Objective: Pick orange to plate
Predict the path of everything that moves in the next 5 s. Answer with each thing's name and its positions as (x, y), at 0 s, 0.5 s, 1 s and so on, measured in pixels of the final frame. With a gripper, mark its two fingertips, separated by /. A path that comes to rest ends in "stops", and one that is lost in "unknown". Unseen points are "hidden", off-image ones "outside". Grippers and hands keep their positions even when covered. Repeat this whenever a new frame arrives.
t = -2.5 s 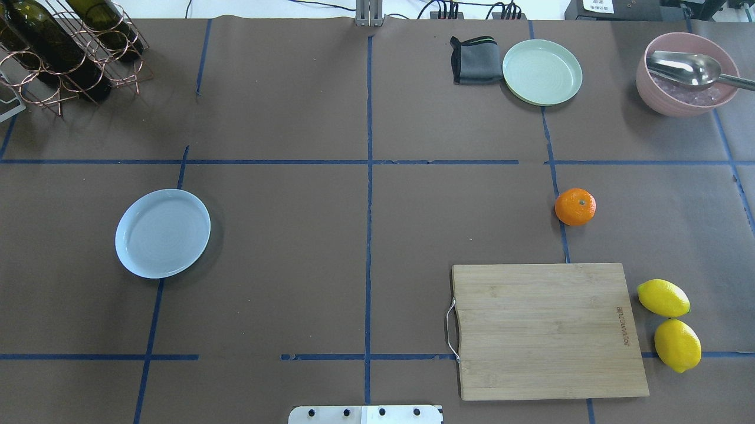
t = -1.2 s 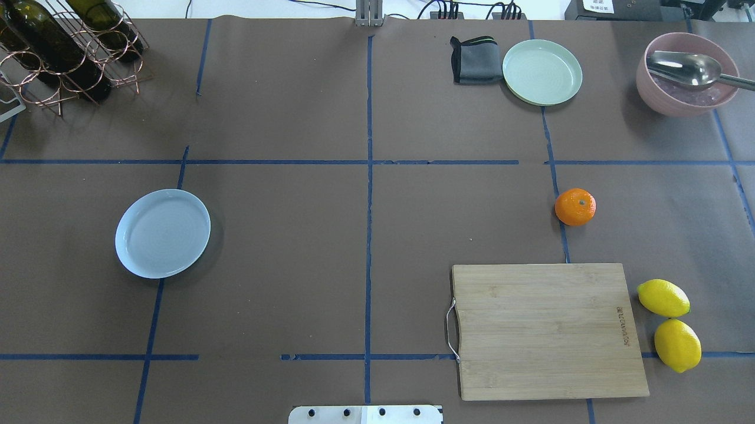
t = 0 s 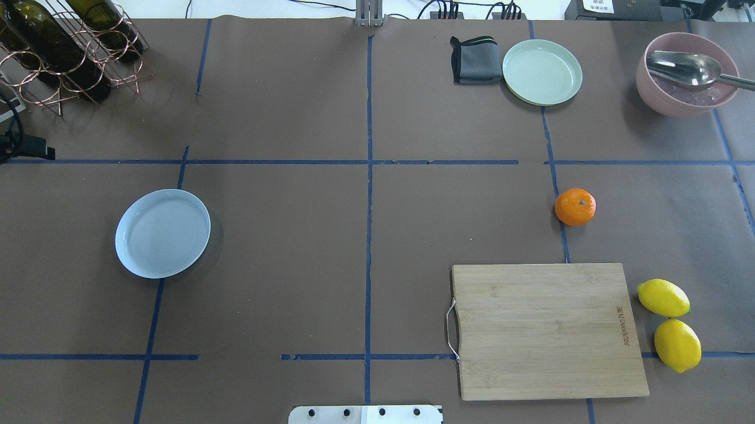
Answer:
light blue plate: (163, 233) (163, 233) (163, 233) (163, 233) (163, 233) (163, 233) (166, 232) (182, 216) (229, 179) (309, 188) (351, 203)
robot's left gripper: (5, 157)/(50, 154) (64, 198)/(107, 192) (91, 221)/(131, 216) (99, 230)/(138, 226) (104, 233)/(139, 229) (112, 233)/(135, 231) (125, 231)/(127, 231) (122, 227)/(124, 227) (179, 172)/(180, 172) (269, 190)/(270, 190) (316, 222)/(317, 222)
robot's right gripper: outside outside outside outside outside outside outside outside outside (726, 104)/outside (704, 113)/(751, 119)

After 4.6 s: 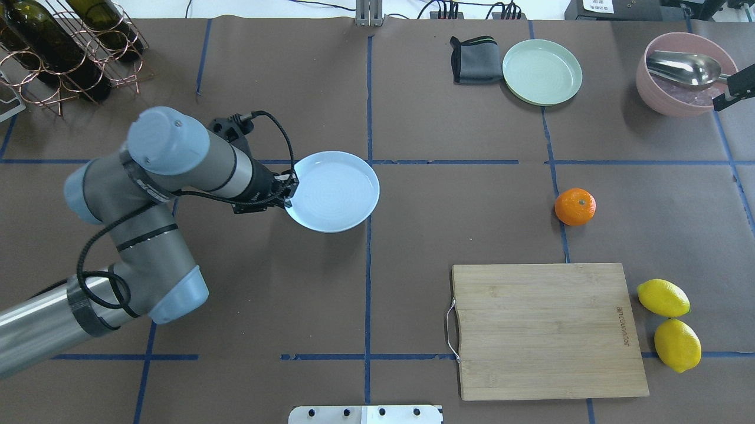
light blue plate: (332, 191) (358, 207) (367, 215) stops
orange: (574, 207) (574, 207) (574, 207) (574, 207) (574, 207) (574, 207) (574, 207) (574, 207) (574, 207) (572, 204) (543, 200)
robot's left gripper: (287, 203)/(288, 202) (318, 225)/(320, 224) (297, 218)/(326, 204) (234, 167)/(278, 157) (187, 142)/(233, 137) (179, 140)/(225, 135) (175, 143)/(221, 137) (173, 143)/(219, 138) (172, 144)/(218, 138) (169, 145)/(216, 140) (127, 130)/(175, 134)
robot's right gripper: (718, 106)/outside (699, 115)/(747, 121) (675, 128)/(723, 132) (616, 158)/(662, 161) (581, 190)/(626, 189) (573, 202)/(617, 199) (567, 208)/(611, 205) (558, 210)/(601, 207) (557, 209)/(599, 206) (559, 208)/(593, 205) (539, 193)/(573, 191)

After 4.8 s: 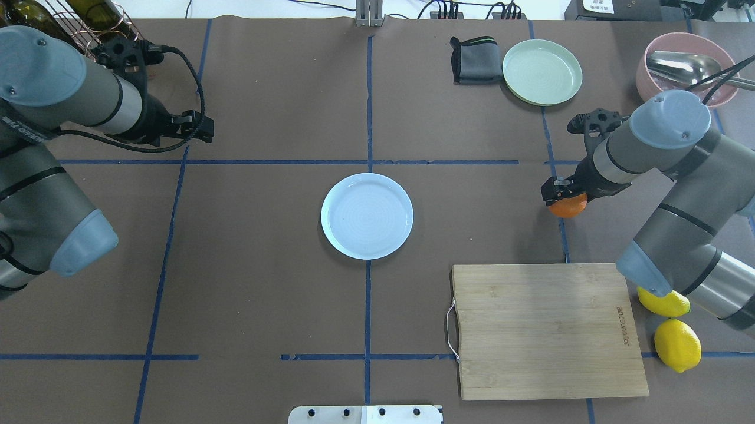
orange: (566, 199) (513, 201) (460, 204) (406, 209) (377, 204) (365, 205) stops
robot's left gripper: (156, 139)/(204, 137) (72, 121)/(122, 130) (8, 92)/(63, 100) outside/(43, 108) outside outside outside outside outside outside outside
robot's right gripper: (550, 200)/(584, 198) (513, 187)/(548, 185) (444, 208)/(480, 207) (389, 213)/(425, 212) (356, 201)/(390, 200) (351, 207)/(386, 206) (346, 200)/(390, 199) (424, 154)/(472, 150) (562, 113)/(611, 105) (675, 110)/(722, 101) outside

